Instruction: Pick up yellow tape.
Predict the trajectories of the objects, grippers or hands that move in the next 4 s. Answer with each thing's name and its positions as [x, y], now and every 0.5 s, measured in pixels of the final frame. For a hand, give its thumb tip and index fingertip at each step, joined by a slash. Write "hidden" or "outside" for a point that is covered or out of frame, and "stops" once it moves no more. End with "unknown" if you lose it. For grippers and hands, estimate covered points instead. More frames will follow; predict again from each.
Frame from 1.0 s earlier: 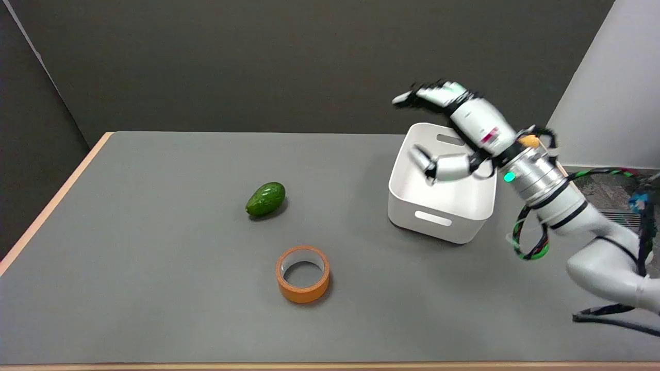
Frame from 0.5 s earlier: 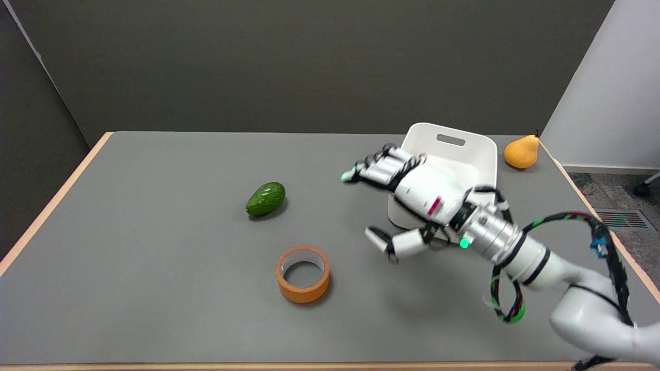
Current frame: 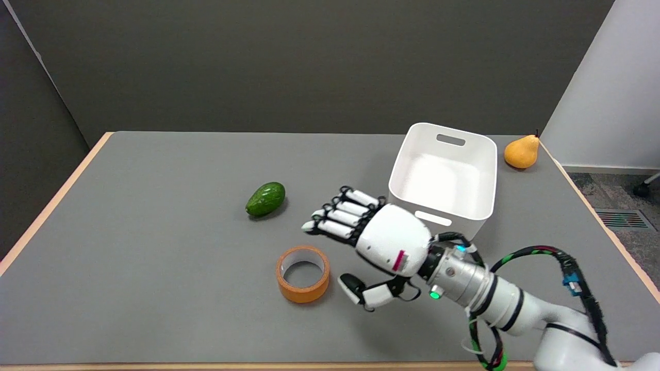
yellow tape roll: [303, 275] [303, 275] [303, 275] [303, 275] [303, 275] [303, 273] [306, 271] [306, 269] [302, 212]
white robot hand: [339, 278]/[303, 229] [318, 296]/[278, 249] [303, 325]/[267, 238] [294, 310]/[259, 234] [289, 302]/[257, 228] [287, 297]/[261, 231] [288, 295]/[276, 248] [285, 301]/[281, 251] [278, 243]/[281, 192]

